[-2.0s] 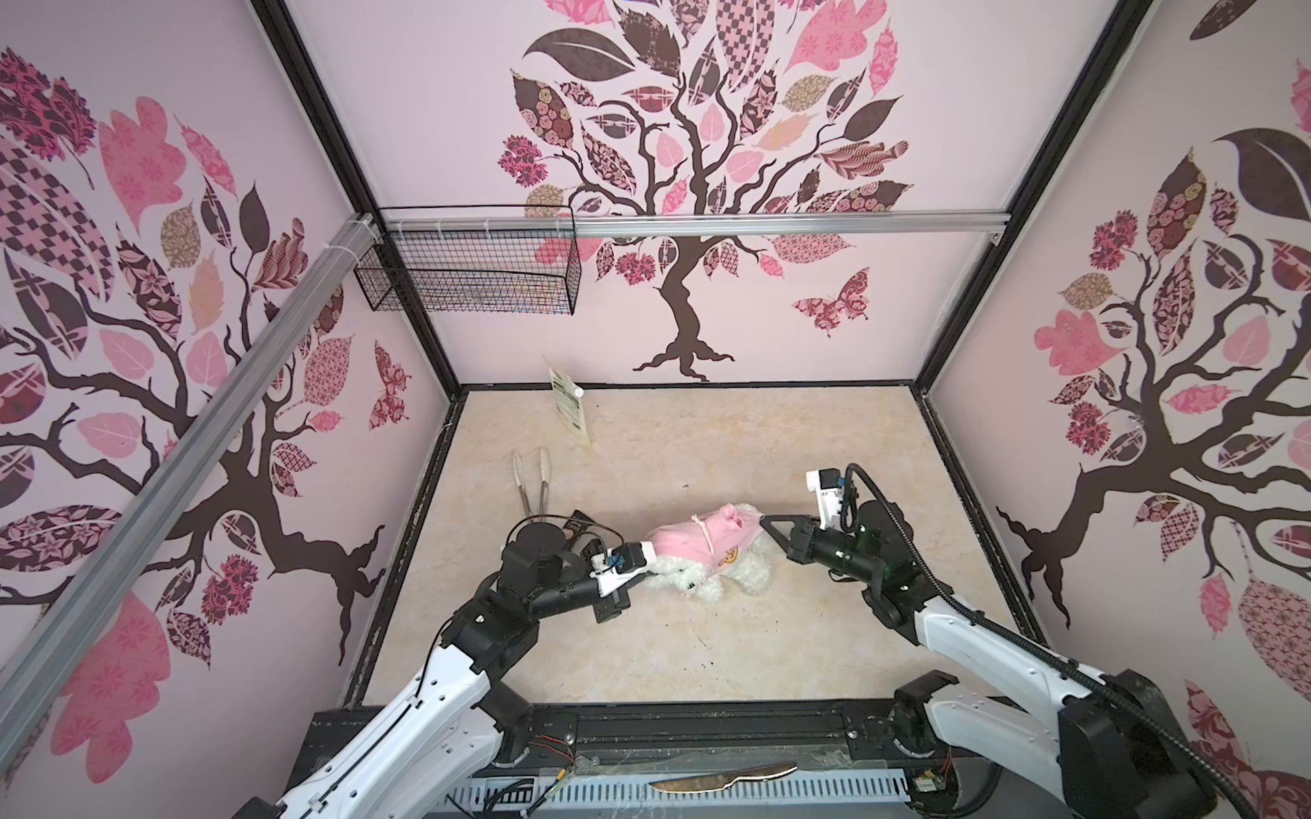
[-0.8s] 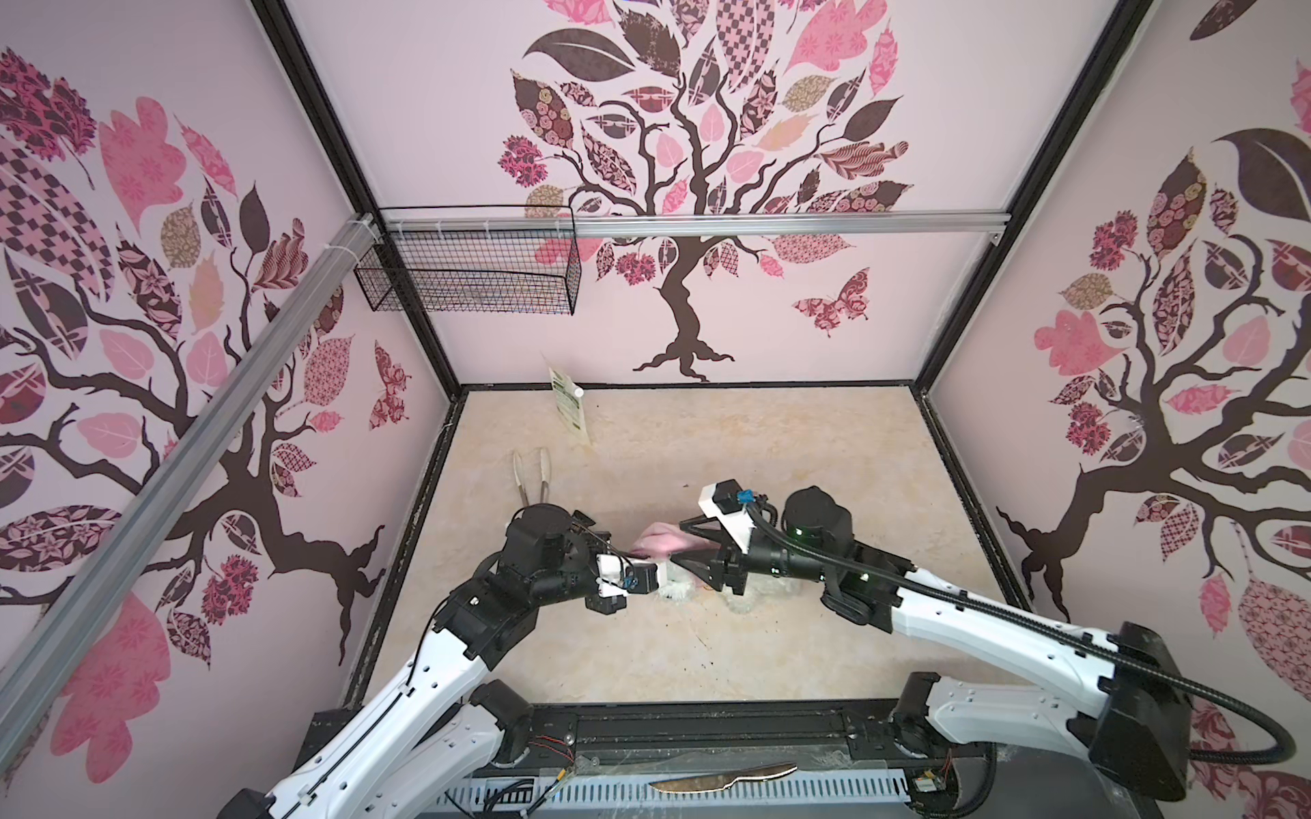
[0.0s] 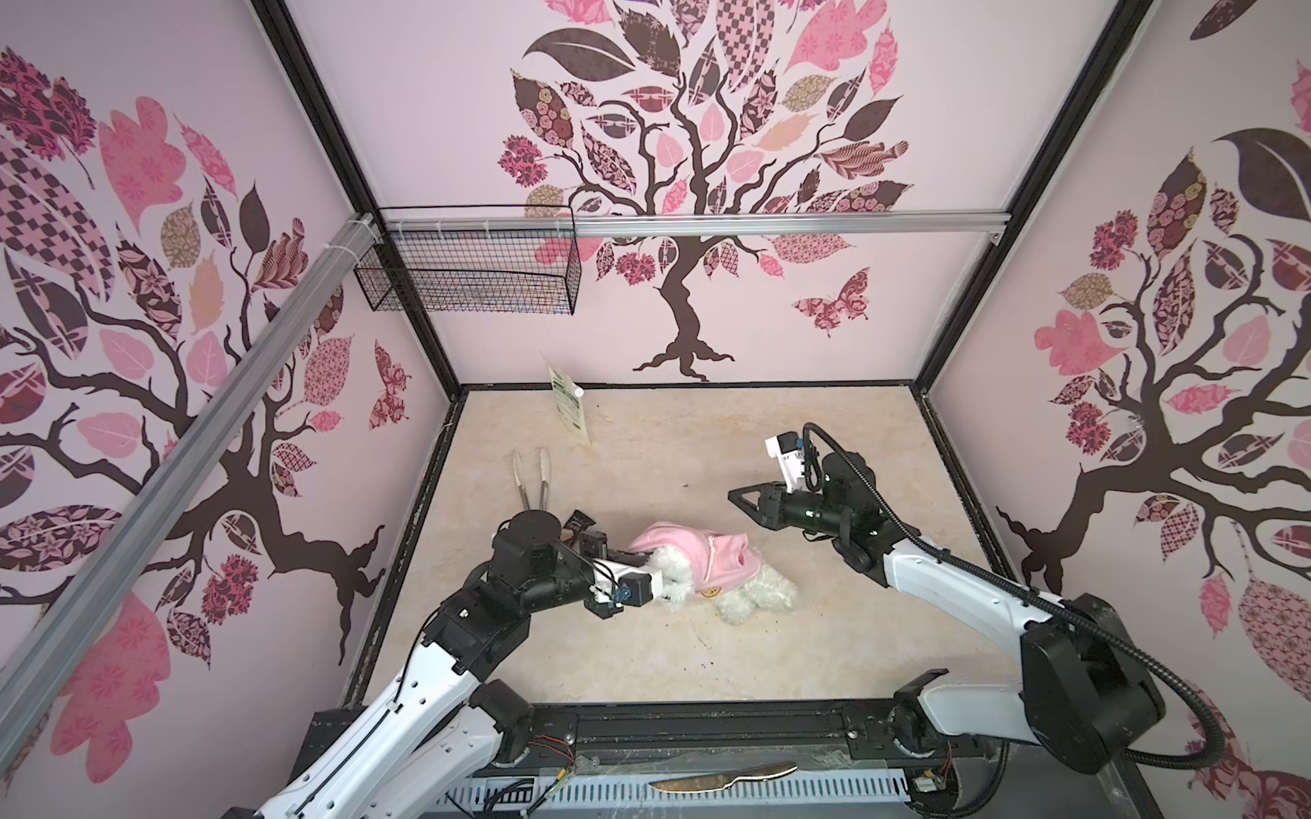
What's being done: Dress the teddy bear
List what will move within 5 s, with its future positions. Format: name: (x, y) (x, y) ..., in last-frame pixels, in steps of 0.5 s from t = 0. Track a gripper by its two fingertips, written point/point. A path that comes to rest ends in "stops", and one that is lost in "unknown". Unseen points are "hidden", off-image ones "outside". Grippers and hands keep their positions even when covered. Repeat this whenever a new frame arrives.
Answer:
white teddy bear: (715, 575) (715, 575) (713, 573) (715, 571) (700, 550) (659, 514) (666, 514) (669, 515) (672, 516) (681, 519) (697, 527)
pink teddy hoodie: (703, 555) (699, 557) (692, 557) (711, 557) (706, 539) (664, 519) (669, 522) (676, 522) (682, 522) (691, 524) (704, 529)
robot's left gripper: (660, 559)/(660, 561) (660, 563)/(660, 565) (659, 563)/(659, 565) (660, 562)/(660, 564) (642, 527)/(643, 528) (635, 514)/(636, 514) (632, 517)/(633, 516) (635, 522)/(636, 521) (640, 518)/(640, 517) stops
robot's right gripper: (726, 496)/(731, 495) (695, 536)/(704, 514) (682, 533)/(682, 532) (706, 518)/(706, 518) (734, 500)/(746, 493) (665, 585)/(676, 569) (642, 565)/(653, 556) (670, 558)/(672, 557) (691, 573)/(699, 562) (669, 572)/(680, 564) (713, 564)/(721, 559)

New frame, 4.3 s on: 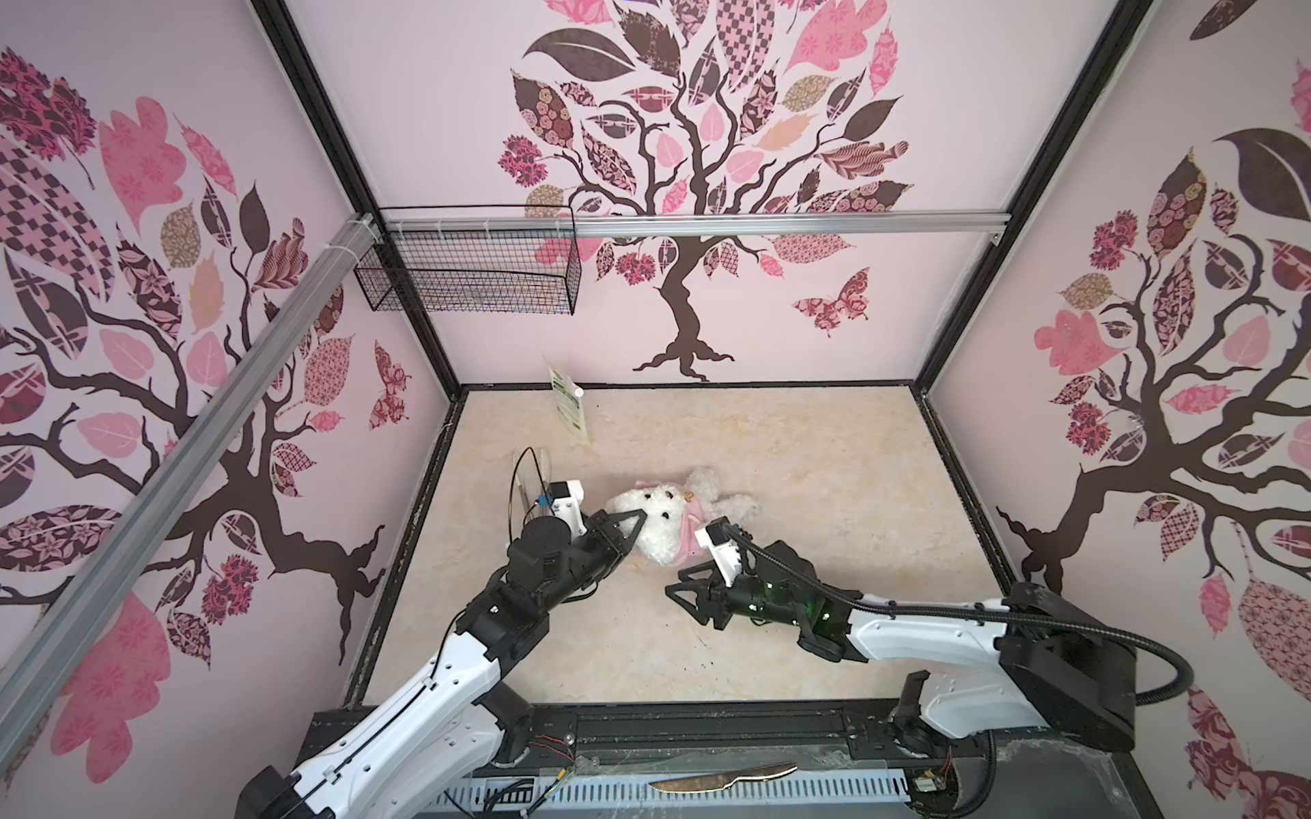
white teddy bear: (674, 516) (690, 524) (707, 532) (723, 541) (725, 535) (726, 534) (717, 529) (711, 527) (711, 520) (710, 513) (705, 510)
pink teddy hoodie: (686, 522) (699, 527) (712, 532) (725, 536) (723, 527) (726, 524) (719, 520) (714, 520) (710, 517) stops
robot's left gripper: (645, 517)/(645, 517) (648, 518)/(648, 517) (668, 523)/(668, 522) (676, 546)/(686, 537) (674, 553)/(692, 541) (675, 553)/(689, 545) (680, 540)/(681, 539) (673, 534)/(674, 533) (662, 519)/(662, 518) stops
robot's right gripper: (666, 588)/(679, 574) (695, 546)/(697, 545) (743, 532)/(755, 525) (759, 546)/(765, 546) (752, 549)/(758, 549) (747, 555)/(752, 556) (748, 552)/(755, 553) (742, 553)/(748, 548) (748, 579)/(754, 571) (716, 556)/(722, 548) (706, 544)/(712, 537)

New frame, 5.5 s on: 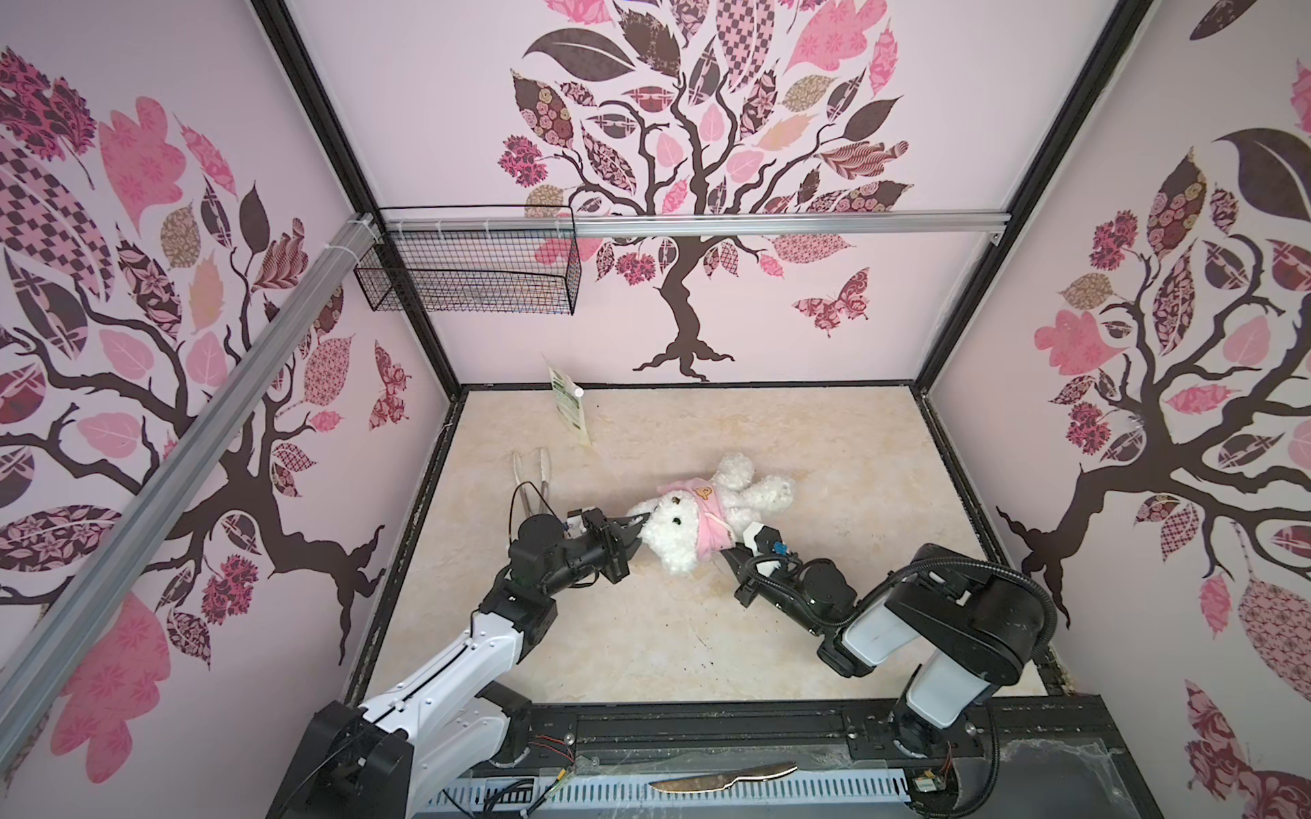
pink teddy hoodie: (705, 514) (719, 530) (715, 514) (716, 509) (719, 512) (711, 507) (696, 511) (714, 525) (720, 521) (739, 520) (713, 522)
robot's right gripper: (718, 540)/(719, 540) (761, 526)/(761, 525) (763, 518)/(764, 517) (783, 523)/(784, 523) (788, 521)/(789, 521) (756, 549)/(759, 547) (754, 553)/(764, 546) (732, 537)/(737, 534) (732, 531)/(732, 531) (781, 529)/(782, 529) (756, 530)/(768, 526)

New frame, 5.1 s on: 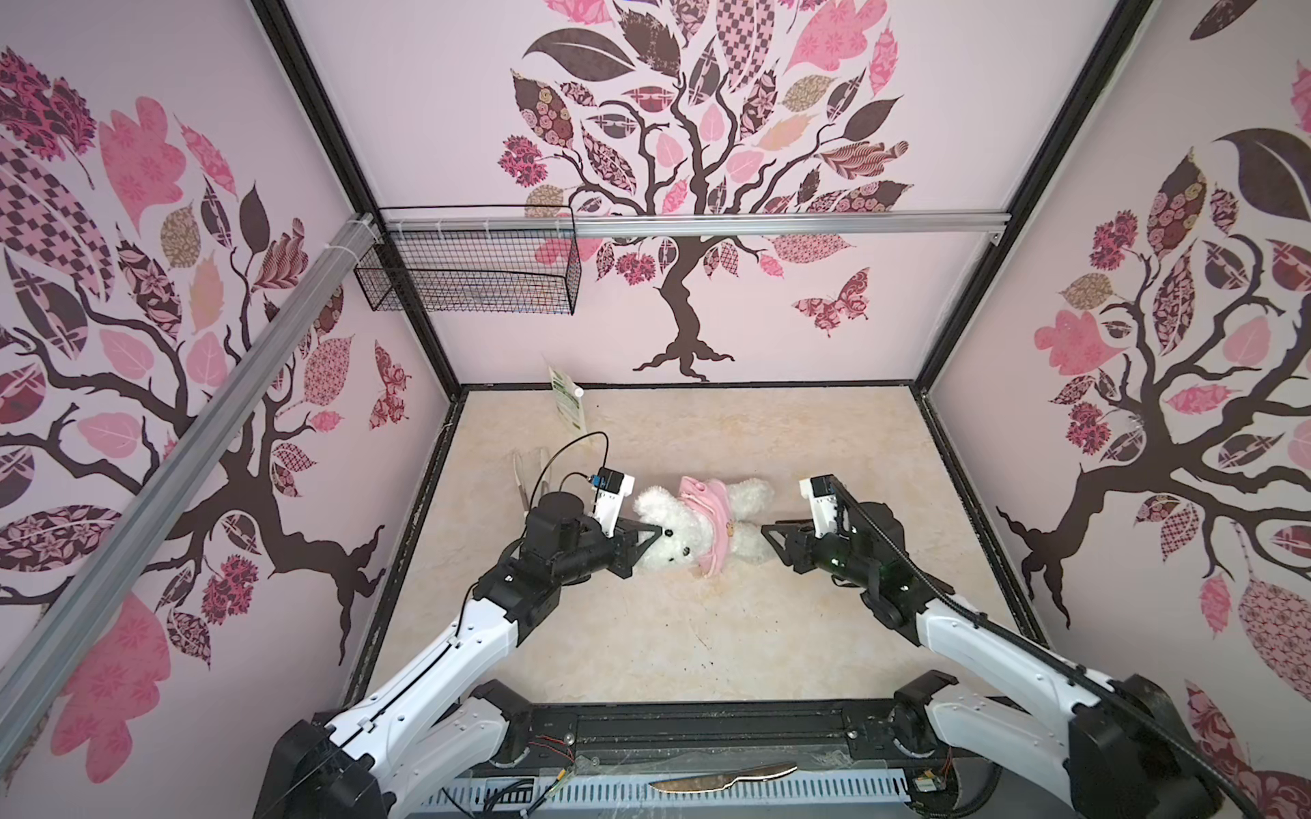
robot's right gripper: (760, 530)/(774, 525) (719, 552)/(729, 546) (709, 537)/(710, 536) (692, 538)/(692, 538) (752, 520)/(756, 516) (742, 551)/(744, 551) (735, 548)/(738, 546) (729, 542)/(729, 541) (754, 543)/(754, 543) (774, 537)/(775, 537) (761, 533)/(761, 533)

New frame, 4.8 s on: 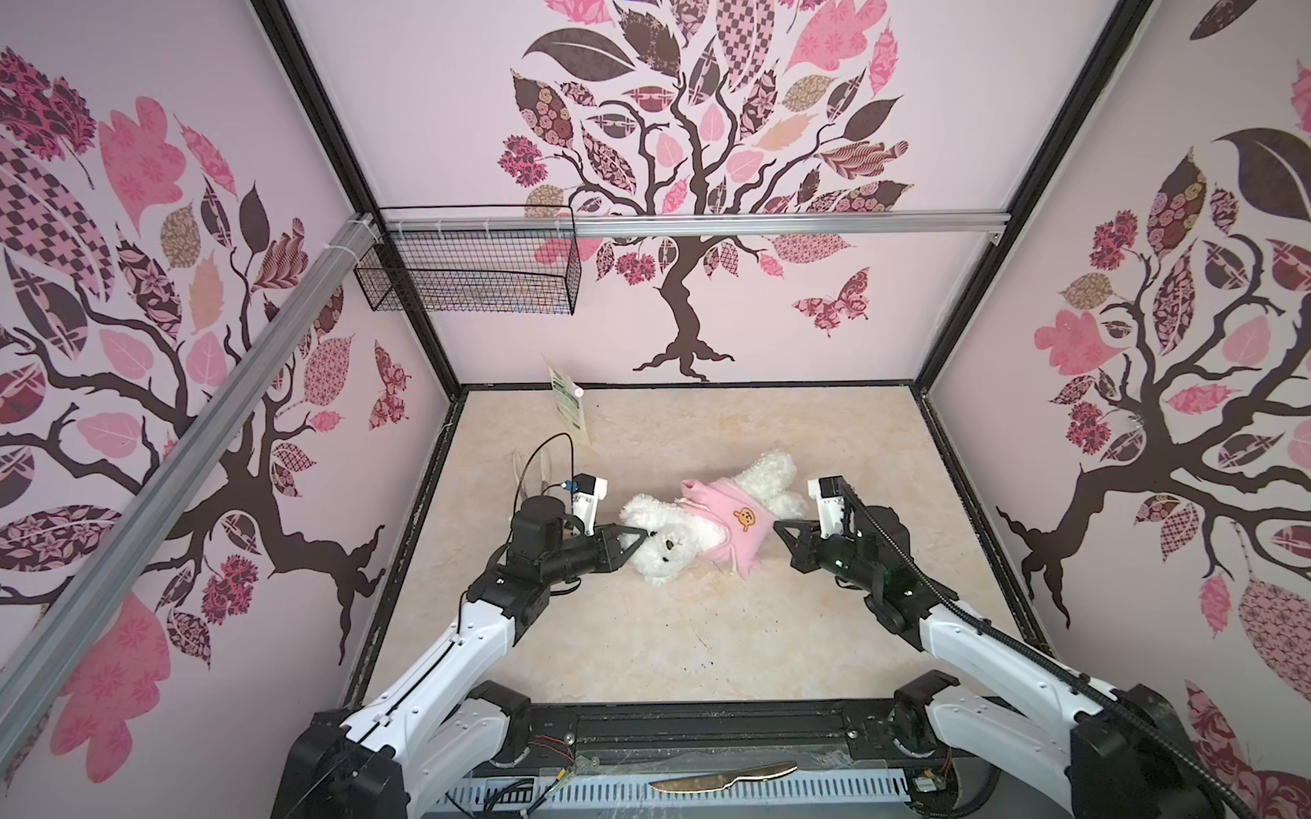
white teddy bear: (709, 522) (701, 531) (704, 538) stops
robot's left gripper: (643, 535)/(643, 534) (656, 539)/(657, 539) (662, 548)/(663, 549) (662, 553)/(663, 555) (660, 557)/(661, 558) (660, 556)/(661, 557) (660, 545)/(661, 547) (661, 540)/(662, 539) (627, 546)/(654, 534) (656, 547)/(687, 582) (722, 582)/(712, 627)
robot's right gripper: (777, 524)/(778, 524) (768, 527)/(776, 525) (751, 530)/(761, 523) (746, 524)/(749, 522) (768, 517)/(768, 517) (785, 516)/(785, 516) (783, 508)/(792, 506) (784, 506)/(796, 503) (760, 539)/(772, 538) (758, 536)/(771, 536) (780, 532)/(793, 535)

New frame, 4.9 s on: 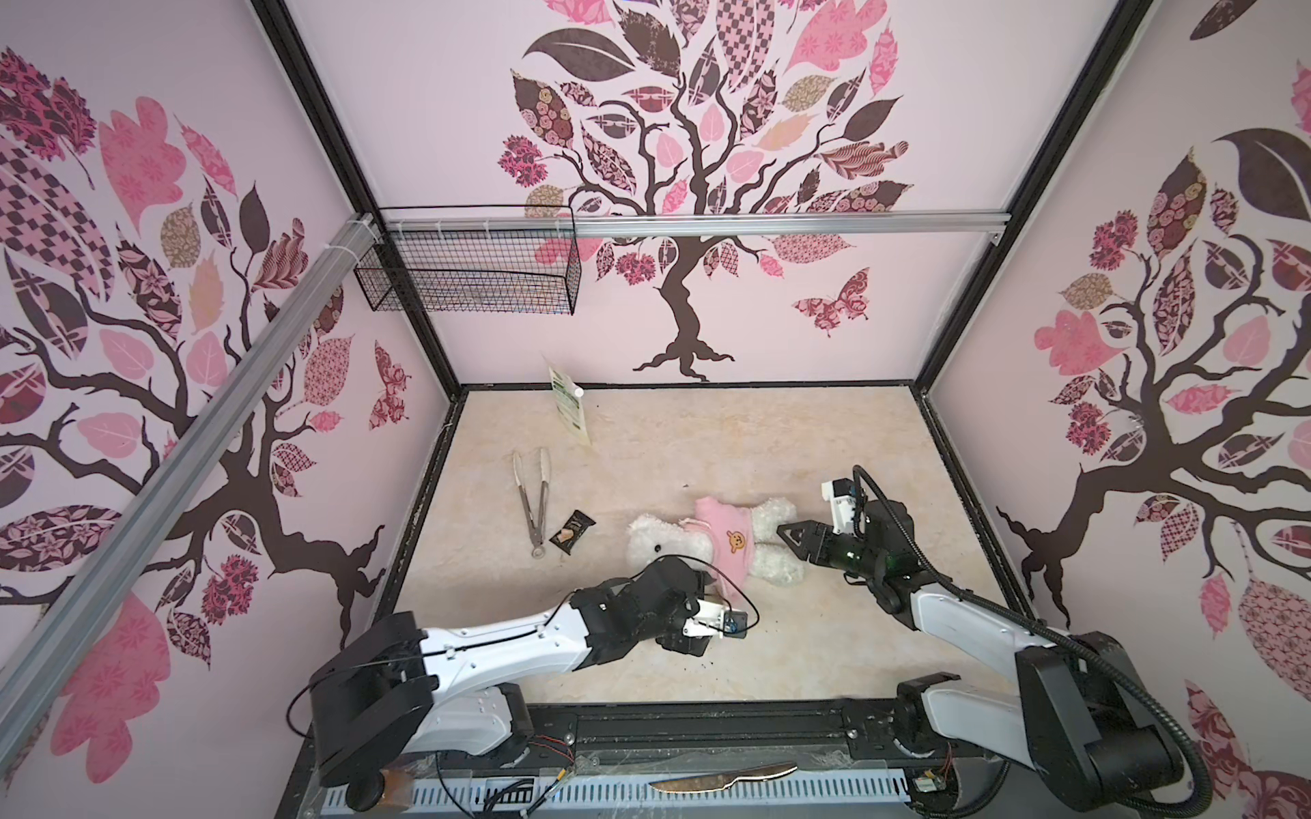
white teddy bear: (711, 543) (710, 537) (709, 531) (681, 539) (662, 558) (658, 589) (661, 603) (680, 588) (688, 577) stops
pink teddy hoodie: (723, 538) (719, 531) (715, 523) (692, 535) (673, 558) (662, 595) (668, 609) (677, 594) (684, 582) stops
robot's left gripper: (715, 581)/(712, 628) (743, 571)/(726, 601) (740, 556)/(739, 559) (717, 529)/(718, 530) (669, 529)/(669, 530) (672, 571)/(672, 572) (680, 588)/(680, 589) (660, 561)/(663, 595) (680, 578)/(681, 583) (686, 578)/(686, 579) (688, 570)/(688, 576)
robot's right gripper: (778, 529)/(791, 532) (783, 532)/(796, 535) (783, 531)/(796, 535) (798, 510)/(815, 504) (734, 568)/(748, 542) (715, 605)/(720, 560) (697, 633)/(696, 591) (709, 591)/(711, 583) stops

